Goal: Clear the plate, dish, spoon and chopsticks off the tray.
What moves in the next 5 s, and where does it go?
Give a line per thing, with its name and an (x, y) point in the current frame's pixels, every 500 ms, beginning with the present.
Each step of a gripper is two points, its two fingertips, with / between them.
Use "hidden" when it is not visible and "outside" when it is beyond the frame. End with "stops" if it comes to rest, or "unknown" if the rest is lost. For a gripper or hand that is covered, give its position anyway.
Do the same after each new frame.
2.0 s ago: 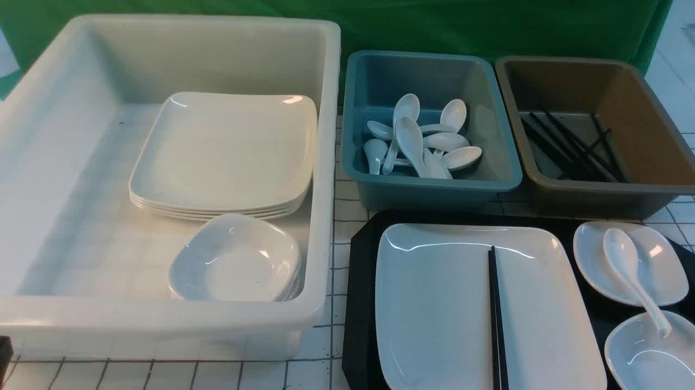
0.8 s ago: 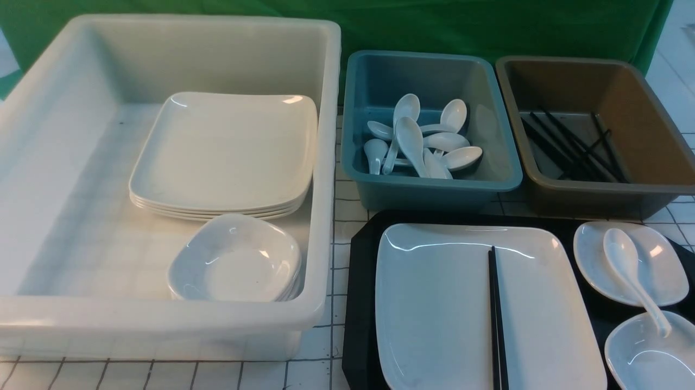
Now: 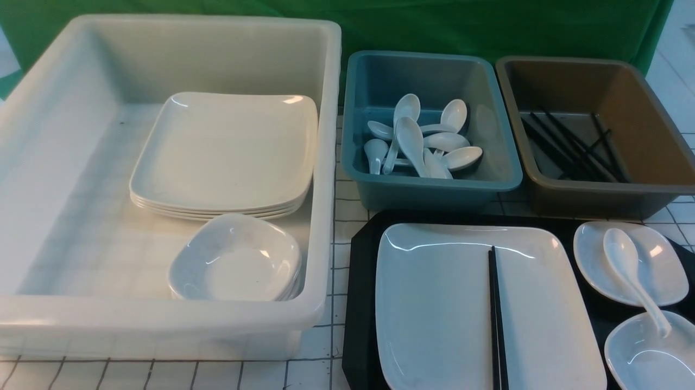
white soup spoon: (633, 276) (633, 276) (634, 278) (645, 280) (645, 252) (547, 209) (450, 166) hidden (408, 147) stops
robot's left gripper: outside (202, 190)/(202, 190) (414, 310)/(414, 310) (405, 312)/(405, 312) (407, 300)/(407, 300) (373, 245)/(373, 245) (381, 256)/(382, 256) (521, 290)/(521, 290) (494, 335)/(537, 358) (487, 367)/outside (506, 378)/(516, 383)
robot's right gripper: outside (682, 269)/(682, 269) (639, 286)/(668, 290) (630, 299)/(643, 301) (665, 280)/(680, 282) (499, 99)/(510, 99) (442, 114)/(475, 118) (647, 95)/(648, 95) outside outside outside

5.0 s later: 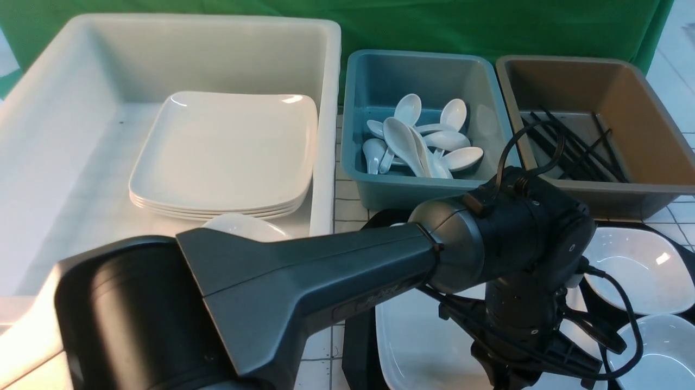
pair of black chopsticks: hidden (556, 312) (635, 117) (607, 55) (591, 71) (584, 84) hidden hidden hidden (573, 144) (573, 144)
robot's left gripper: (506, 378)/(516, 383) (531, 338)/(542, 344) (664, 65)/(677, 68) (603, 71)/(613, 72) (586, 114)/(595, 116) (573, 139)/(585, 143) (554, 139)/(585, 150) (552, 195)/(552, 195) (628, 305)/(628, 305) (494, 333)/(494, 333) (463, 349)/(463, 349)

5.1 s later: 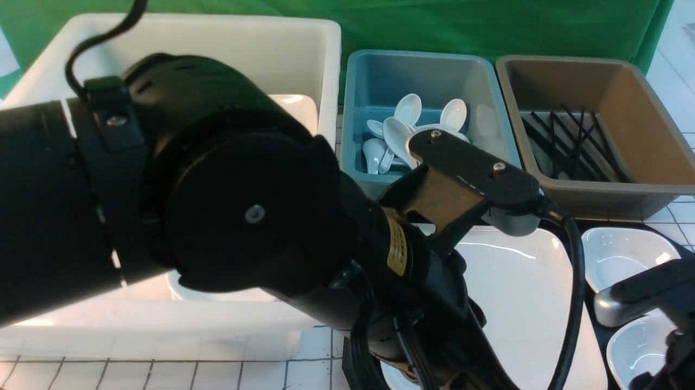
small white dish: (658, 358) (660, 357) (674, 351) (535, 229) (395, 107) (240, 186) (217, 263) (232, 258) stops
small white dish: (637, 271) (638, 271) (641, 271) (640, 271) (638, 271) (638, 271) (638, 271) (638, 271) (640, 271) (647, 271) (671, 265)
white square plate: (485, 314) (486, 314) (491, 316) (491, 316) (491, 316) (491, 316) (491, 316) (491, 316) (491, 316) (491, 316) (506, 314)
black tray: (523, 308) (524, 308) (528, 310) (528, 310) (528, 310) (528, 310) (528, 310) (528, 310) (528, 310) (528, 310) (538, 309)
robot's left gripper: (462, 349)/(463, 349) (463, 348)/(463, 348) (464, 346)/(465, 346) (435, 247)/(435, 247) (122, 95)/(123, 95) (13, 188)/(13, 188) (22, 175)/(23, 175) (127, 177)/(127, 177) (290, 231)/(290, 231) (296, 238)/(297, 238) (293, 220)/(294, 220)
robot's right gripper: outside outside outside outside (390, 119)/(393, 117) (222, 216)/(225, 213) (210, 266)/(247, 228) (507, 113)/(510, 111) (632, 314)/(678, 300) (614, 321)/(649, 302) (634, 293)/(643, 288)

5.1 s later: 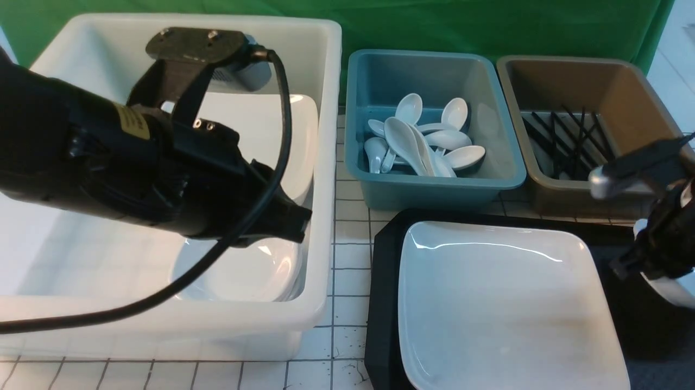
small white dish: (677, 263) (503, 97) (242, 191) (238, 226) (235, 253) stops
white square plate: (509, 313) (509, 313) (509, 313) (509, 313) (509, 313) (509, 313) (509, 313) (509, 313) (492, 313) (517, 291) (551, 268)
black tray: (541, 309) (541, 309) (541, 309) (541, 309) (541, 309) (541, 309) (541, 309) (541, 309) (522, 310) stops
robot's left gripper: (294, 217)/(294, 217) (254, 166)/(254, 166) (30, 149)/(30, 149) (65, 151)/(65, 151) (155, 148)/(155, 148) (379, 247)/(380, 247) (404, 246)/(404, 246) (398, 247)/(398, 248) (395, 254)/(396, 254) (396, 251)/(397, 252) (380, 222)/(381, 222)
robot's right gripper: (644, 277)/(649, 274) (490, 105)/(494, 103) (221, 208)/(225, 204) (202, 261)/(233, 226) (475, 121)/(479, 118) (645, 238)/(665, 241) (578, 257)/(609, 267) (538, 244)/(565, 248) (551, 242)/(562, 242) (589, 203)/(592, 203) (641, 158)/(645, 157)

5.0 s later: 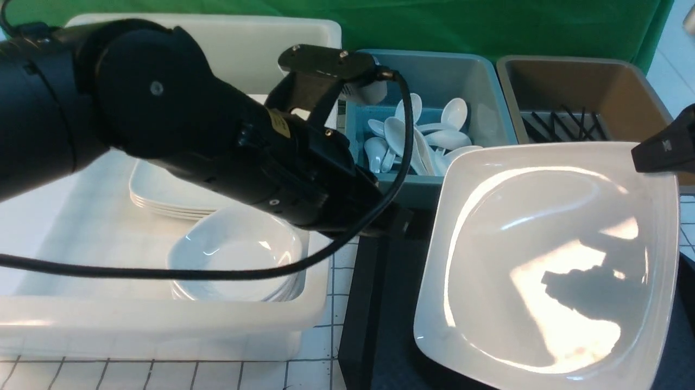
white square plate: (551, 268) (484, 160) (309, 46) (274, 65) (239, 85) (221, 115) (202, 145) (210, 146) (215, 143) stops
robot's left gripper: (380, 222)/(381, 222) (276, 105)/(277, 105) (114, 72)/(115, 72) (102, 78)/(103, 78) (102, 79)/(103, 79) (103, 83)/(103, 83) (103, 91)/(103, 91) (96, 91)/(96, 92) (100, 92)/(101, 92) (111, 104)/(111, 104) (135, 105)/(136, 105)
robot's right gripper: (641, 158)/(645, 157) outside outside outside outside outside outside outside outside (557, 12)/(557, 12) outside

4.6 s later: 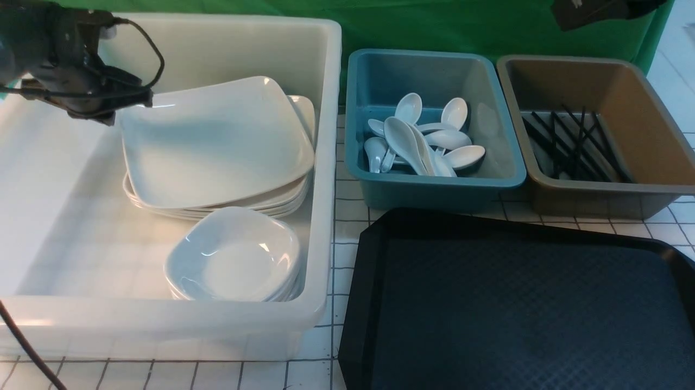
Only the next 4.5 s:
robot's left gripper: (112, 116)/(113, 116) (143, 97)/(144, 97) (141, 42)/(142, 42) outside (167, 181)/(168, 181) (91, 246)/(92, 246) (88, 242)/(89, 242) (26, 274)/(27, 275) (2, 336)/(3, 337) (9, 346)/(10, 346)
robot's right gripper: (564, 16)/(564, 16) outside outside outside outside outside outside outside stops

